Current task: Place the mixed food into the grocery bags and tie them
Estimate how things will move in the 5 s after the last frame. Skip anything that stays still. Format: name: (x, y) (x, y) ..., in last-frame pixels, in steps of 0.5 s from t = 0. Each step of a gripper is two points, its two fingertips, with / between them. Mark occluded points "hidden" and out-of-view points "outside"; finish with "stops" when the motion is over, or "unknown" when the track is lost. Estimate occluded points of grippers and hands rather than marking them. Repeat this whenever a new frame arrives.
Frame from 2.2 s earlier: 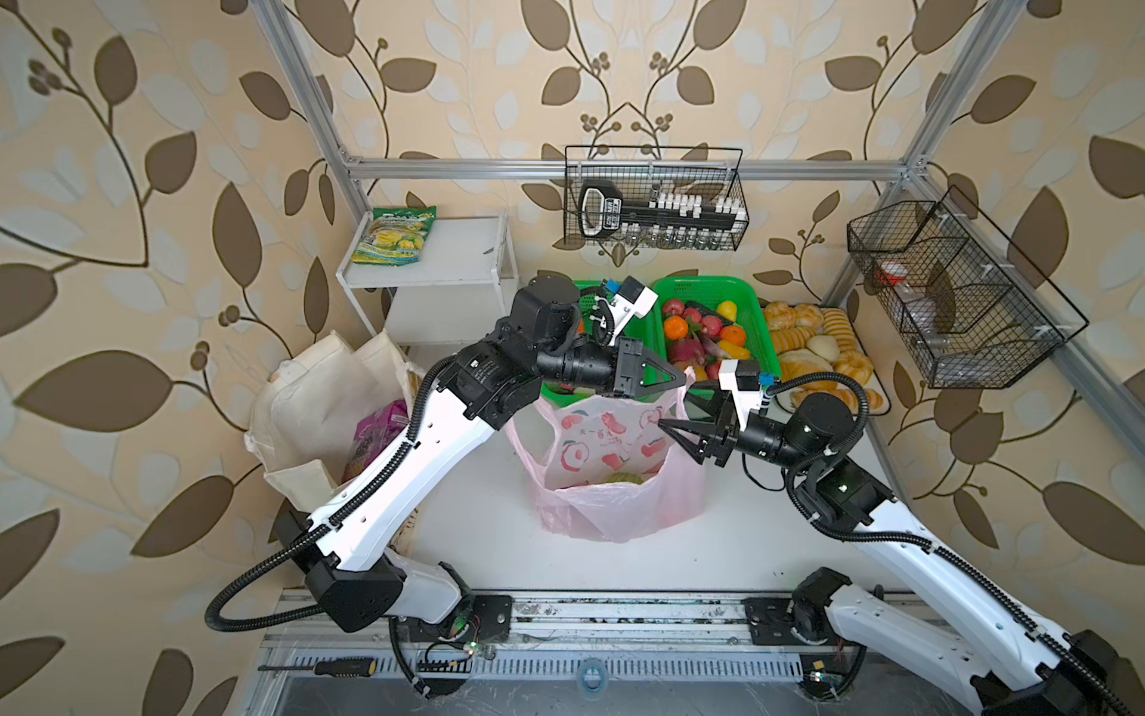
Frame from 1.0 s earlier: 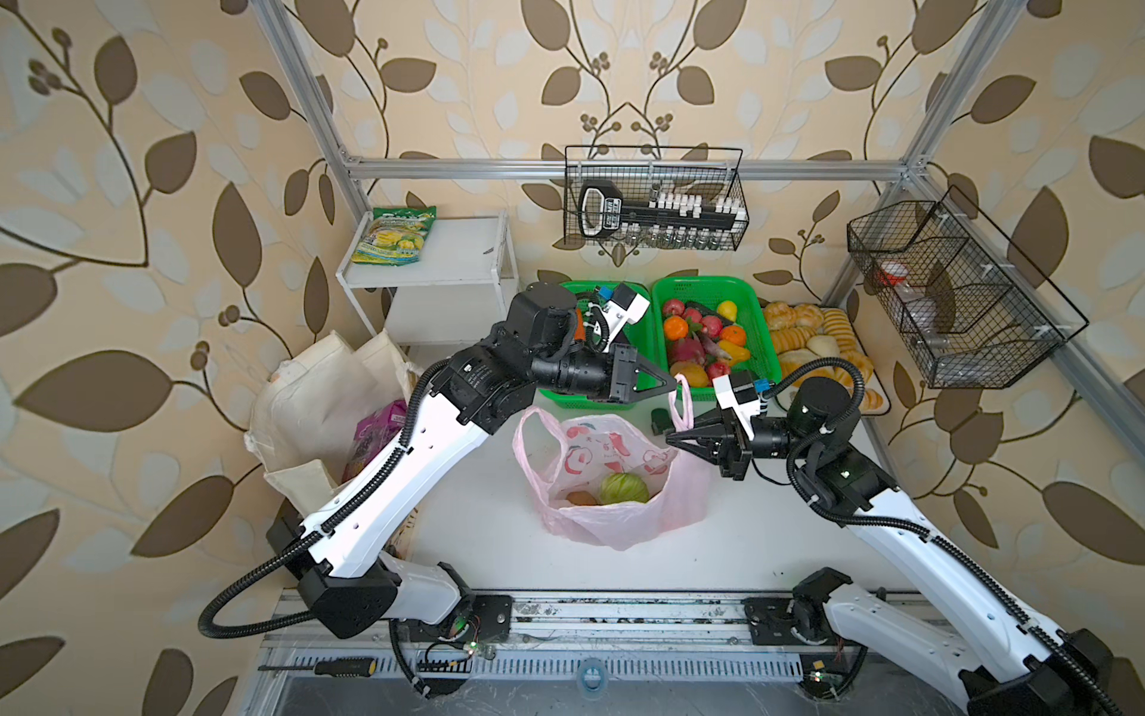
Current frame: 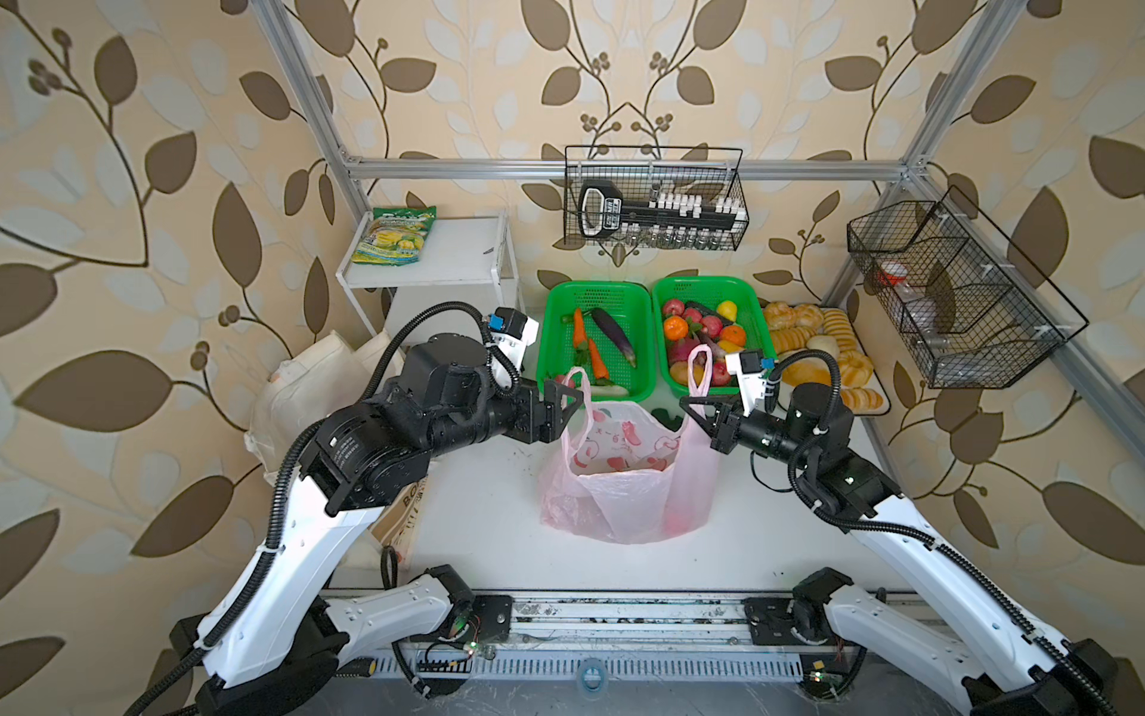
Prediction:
robot's left gripper: (541, 388)/(583, 399) (563, 389)/(585, 395) (581, 379)/(589, 381) (637, 382)/(637, 383) (691, 424)/(691, 425) (703, 403)/(703, 403) (711, 414)/(712, 415) (712, 414)/(712, 415) (717, 408)/(718, 409) (716, 409)/(717, 409) (675, 381)/(702, 409)
robot's right gripper: (682, 401)/(682, 401) (681, 404)/(681, 403) (679, 409)/(680, 408) (664, 421)/(665, 420) (658, 422)/(660, 421) (658, 436)/(663, 429) (660, 445)/(665, 424) (661, 455)/(663, 429) (659, 442)/(663, 420) (661, 432)/(661, 429) (660, 430)/(660, 429)

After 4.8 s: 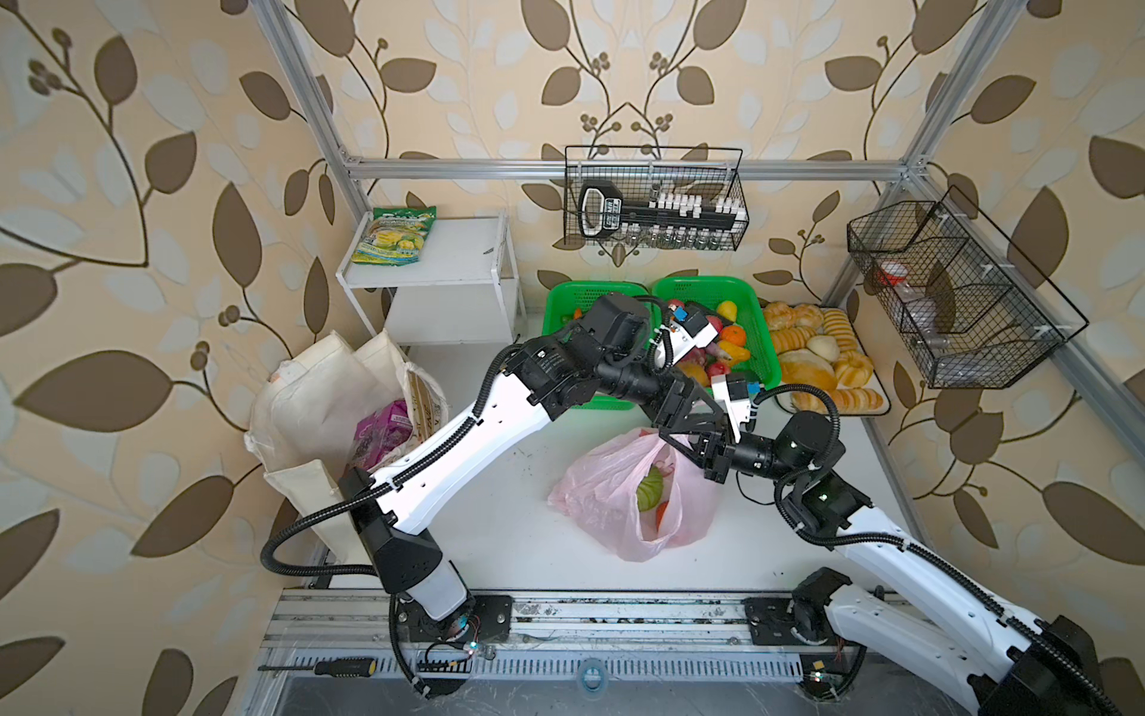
robot's left gripper: (703, 398)/(721, 415) (648, 353)/(681, 372) (662, 393)/(662, 394) (643, 390)/(657, 391) (616, 370)/(641, 422) (658, 407)/(657, 463) (647, 413)/(648, 454) (651, 419)/(653, 449) (652, 435)/(652, 436) stops
robot's right gripper: (661, 431)/(661, 429) (659, 434)/(659, 432) (662, 427)/(663, 424) (659, 421)/(659, 421) (656, 423)/(657, 422) (654, 425)/(654, 425) (654, 426)/(654, 425) (654, 426)/(654, 425) (656, 428)/(656, 424) (695, 420)/(704, 406) (659, 454)/(680, 412)

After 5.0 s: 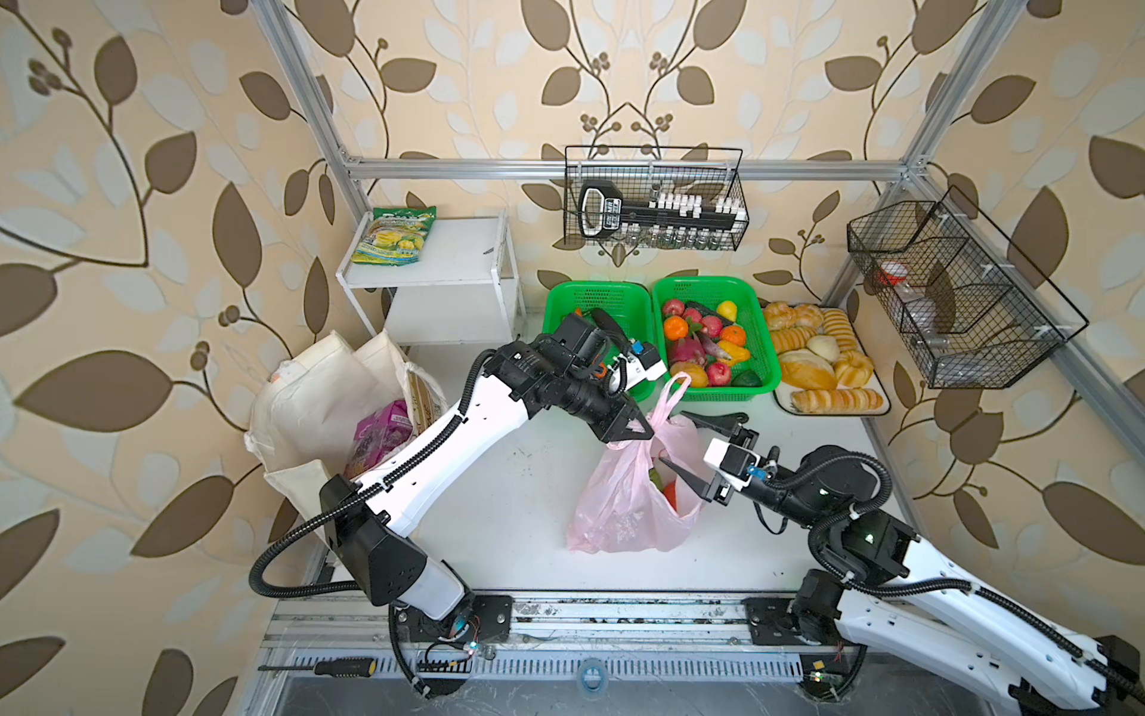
robot's right gripper: (661, 456)/(681, 414) (655, 444)/(672, 404) (656, 433)/(666, 400) (652, 440)/(661, 410) (648, 444)/(648, 441) (657, 456)/(657, 454) (658, 465)/(658, 463) (658, 465)/(658, 463) (659, 464)/(658, 463) (666, 469)/(666, 450) (688, 457)/(692, 440)

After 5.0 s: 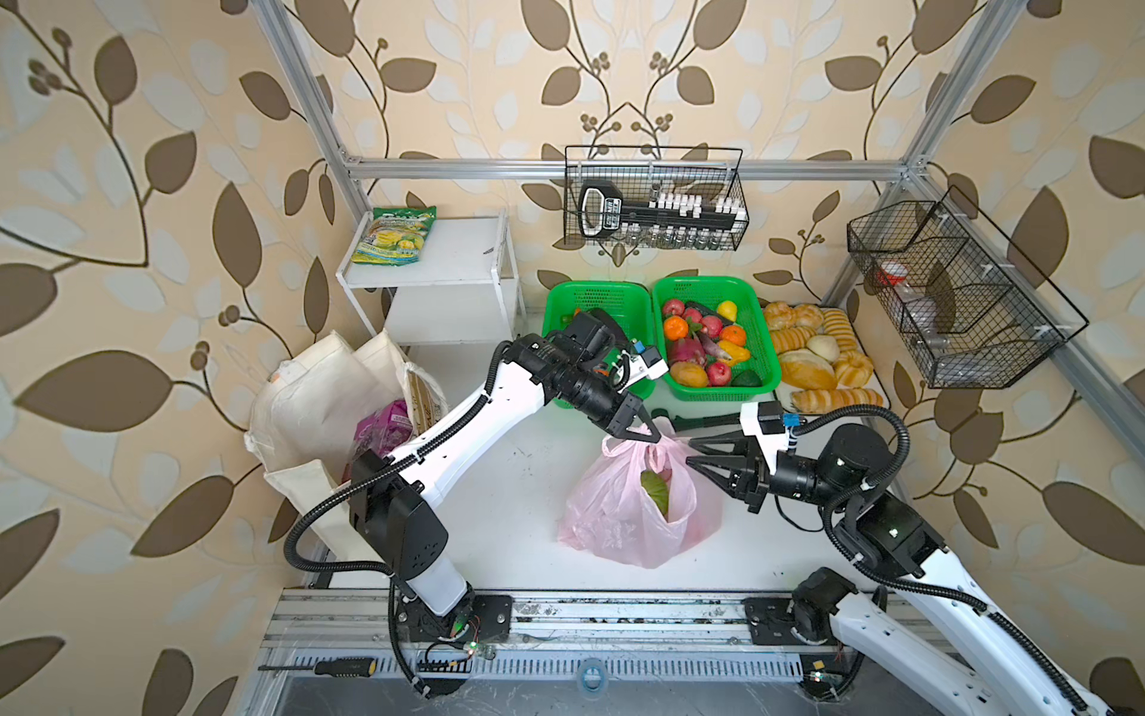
robot's left gripper: (659, 439)/(659, 439) (660, 432)/(660, 432) (663, 430)/(663, 430) (664, 428)/(664, 429) (660, 430)/(660, 430) (658, 431)/(658, 431) (660, 432)/(660, 432) (652, 435)/(659, 436) (636, 431)/(653, 440) (627, 445)/(627, 446) (615, 443)/(616, 443)
robot's right gripper: (687, 459)/(690, 444) (662, 469)/(668, 462) (658, 459)/(664, 452) (653, 459)/(657, 453) (657, 458)/(657, 457) (654, 462)/(660, 454) (650, 461)/(655, 454) (654, 462)/(654, 461) (652, 463)/(653, 462) (654, 463)/(655, 463) (676, 476)/(676, 476)

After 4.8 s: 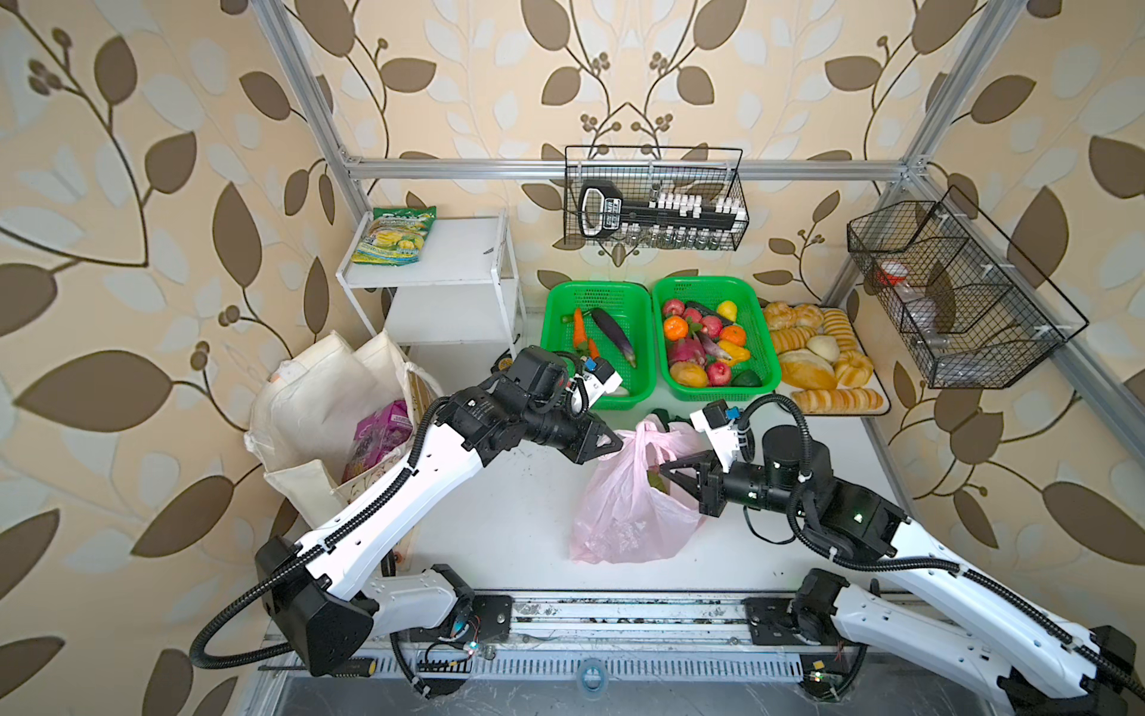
pink plastic grocery bag: (639, 494) (649, 492) (644, 496) (641, 481) (639, 488) (636, 496) (635, 501) (635, 501) (634, 504) (581, 433) (471, 371)
robot's left gripper: (620, 445)/(620, 445) (604, 435)/(605, 435) (576, 452)/(576, 453) (555, 442)/(556, 442) (546, 459)/(546, 459) (521, 450)/(550, 452) (598, 443)/(624, 460) (621, 448)/(655, 482) (628, 472)/(647, 494) (614, 441)/(616, 442) (450, 321)/(452, 321)
robot's right gripper: (662, 468)/(662, 467) (708, 460)/(709, 459) (734, 472)/(735, 471) (753, 449)/(754, 449) (747, 464)/(748, 465) (745, 459)/(764, 467) (765, 437)/(785, 446) (749, 437)/(770, 445) stops

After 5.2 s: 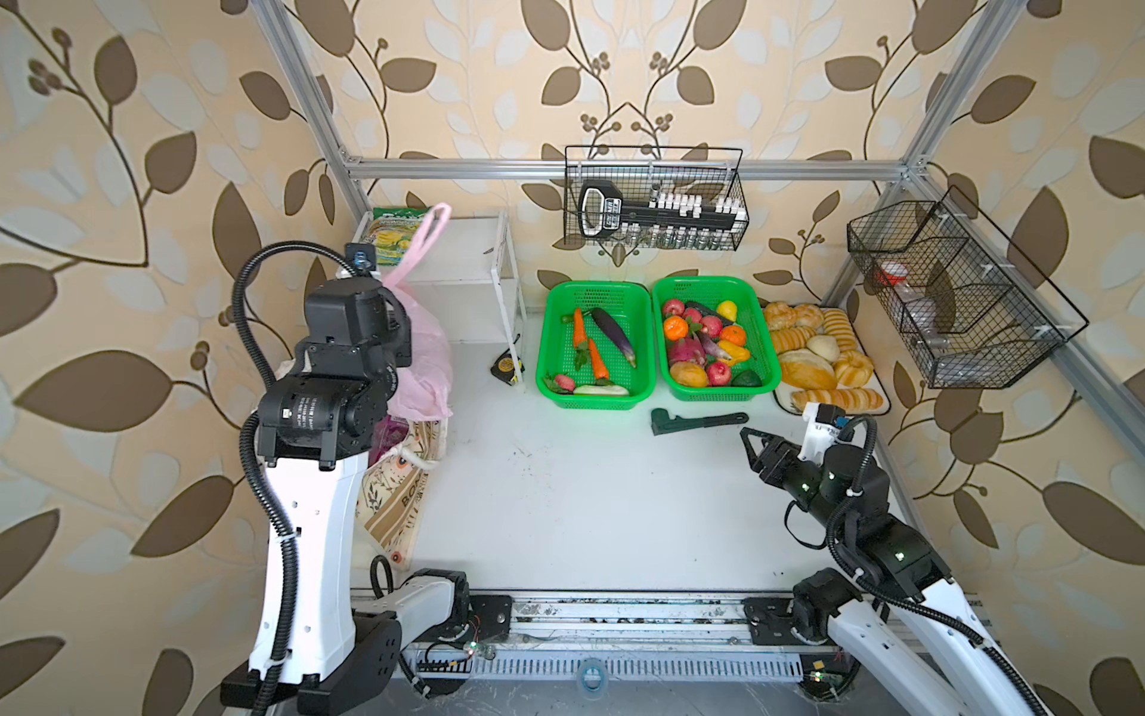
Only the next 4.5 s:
pink plastic grocery bag: (401, 362) (333, 381) (338, 405) (350, 400) (361, 395) (365, 409) (368, 417) (369, 421) (359, 419) (357, 420)
robot's left gripper: (368, 318)/(370, 318) (310, 347)/(313, 346) (356, 406)/(365, 402) (369, 407)/(370, 406) (366, 358)/(367, 357) (366, 413)/(377, 382) (325, 369)/(338, 345) (354, 428)/(367, 401) (408, 341)/(441, 316) (520, 429)/(561, 437)
robot's right gripper: (744, 431)/(763, 439) (733, 428)/(752, 436) (731, 427)/(751, 435) (730, 428)/(750, 435) (731, 428)/(750, 435) (736, 429)/(756, 435) (733, 429)/(753, 435) (736, 431)/(755, 437) (735, 429)/(756, 435) (771, 420)/(819, 431)

